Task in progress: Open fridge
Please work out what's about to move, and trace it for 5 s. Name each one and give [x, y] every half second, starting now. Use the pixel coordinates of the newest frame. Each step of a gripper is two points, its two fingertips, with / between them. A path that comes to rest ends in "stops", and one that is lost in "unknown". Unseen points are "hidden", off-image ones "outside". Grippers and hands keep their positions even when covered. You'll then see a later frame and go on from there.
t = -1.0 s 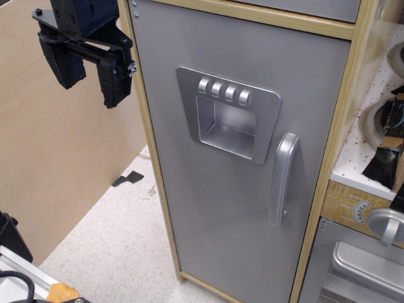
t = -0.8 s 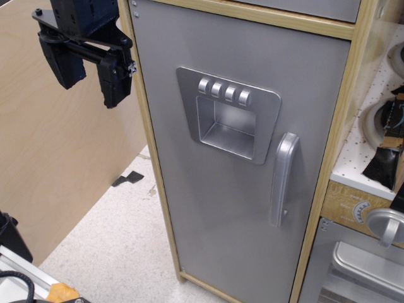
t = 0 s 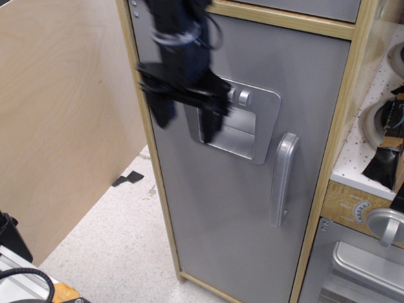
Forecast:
gray fridge door: [235, 151] [235, 151] [235, 151] [235, 151] [235, 151] [234, 152] [231, 156] [221, 164] stops
black robot gripper: [163, 128]/[208, 143] [219, 147]/[263, 160] [241, 164]/[285, 179] [249, 161]/[292, 178] [261, 156]/[302, 170] [269, 163]/[295, 172] [263, 172]/[283, 179] [235, 195]/[271, 205] [282, 218]/[342, 243] [328, 184]/[376, 223] [328, 148]/[366, 184]

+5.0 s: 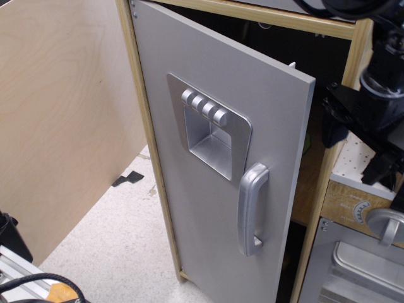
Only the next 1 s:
gray fridge door: [218, 165] [199, 170] [171, 174]
black robot gripper: [328, 148]/[366, 184] [279, 178]/[326, 211] [207, 188]/[258, 218]

